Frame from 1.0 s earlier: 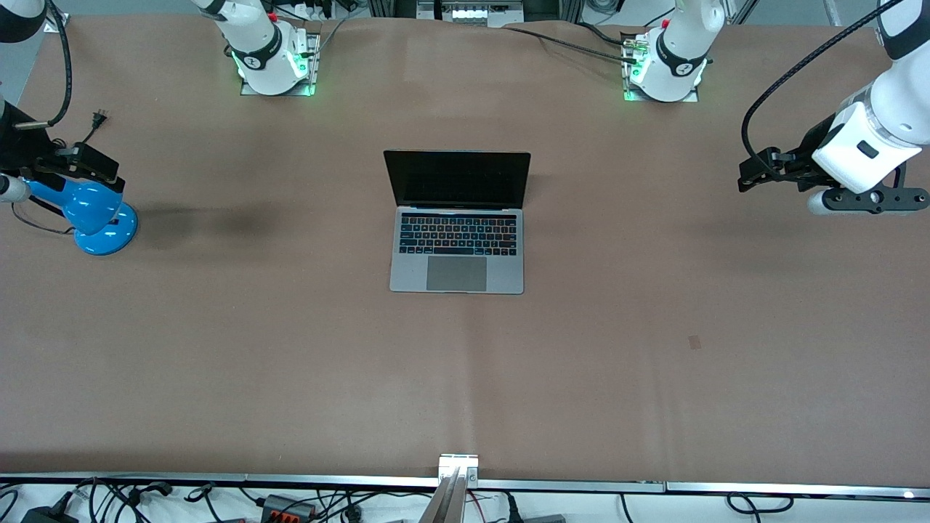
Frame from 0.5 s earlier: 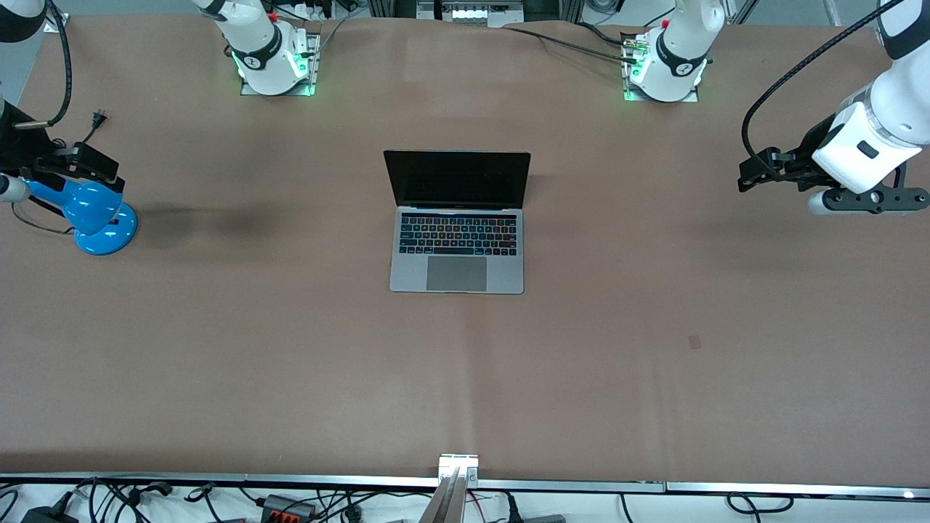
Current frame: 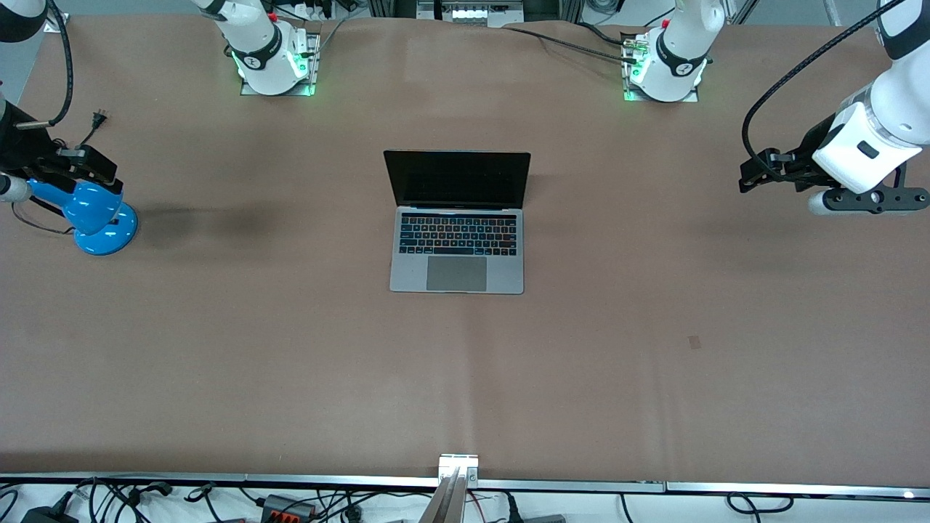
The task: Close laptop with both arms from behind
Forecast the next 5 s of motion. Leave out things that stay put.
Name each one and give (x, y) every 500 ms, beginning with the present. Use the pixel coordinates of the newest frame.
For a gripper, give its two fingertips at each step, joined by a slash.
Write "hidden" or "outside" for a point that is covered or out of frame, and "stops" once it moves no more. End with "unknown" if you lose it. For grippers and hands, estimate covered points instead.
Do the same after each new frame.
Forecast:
silver laptop: (458, 221) (458, 221) (458, 221) (458, 221) (458, 221) (458, 221) (458, 221) (458, 222) (458, 232) (458, 246) (458, 249)
robot's left gripper: (741, 187)/(795, 187) (756, 187)/(770, 186) (761, 179)/(761, 179) (723, 162)/(724, 162) (616, 149)/(616, 149) (573, 132)/(574, 132) (541, 137)/(541, 137) (528, 153)/(528, 153) (522, 175)/(523, 175) (513, 196)/(514, 197) (520, 227)/(521, 227)
robot's right gripper: (73, 188)/(119, 189) (103, 188)/(107, 188) (124, 181)/(124, 181) (196, 182)/(196, 182) (287, 161)/(287, 161) (349, 138)/(350, 138) (388, 125)/(388, 125) (394, 133)/(394, 133) (394, 146)/(395, 146) (396, 170)/(396, 169) (391, 216)/(392, 216)

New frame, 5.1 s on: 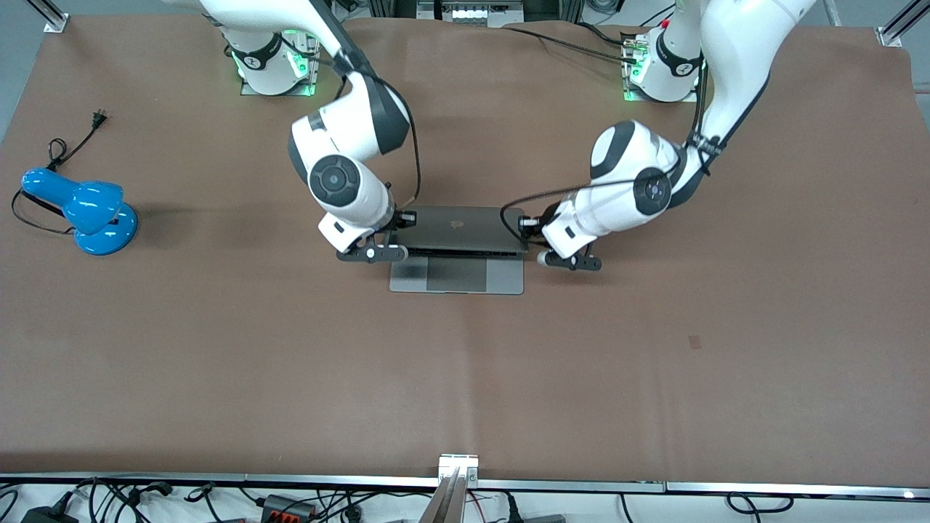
robot's left gripper: (521, 236)/(522, 236) (517, 255)/(517, 255) (515, 264)/(515, 264) (517, 270)/(518, 270) (556, 260)/(556, 260) (630, 239)/(631, 239) (719, 202)/(720, 202) (707, 198)/(719, 198) (691, 197)/(738, 191) (688, 200)/(742, 197) (702, 192)/(756, 190)
robot's right gripper: (393, 227)/(393, 227) (399, 248)/(400, 248) (402, 256)/(403, 256) (404, 257)/(405, 257) (393, 268)/(394, 268) (340, 262)/(340, 262) (281, 269)/(282, 269) (198, 267)/(234, 271) (123, 264)/(174, 273) (63, 258)/(117, 265) (34, 253)/(91, 256)

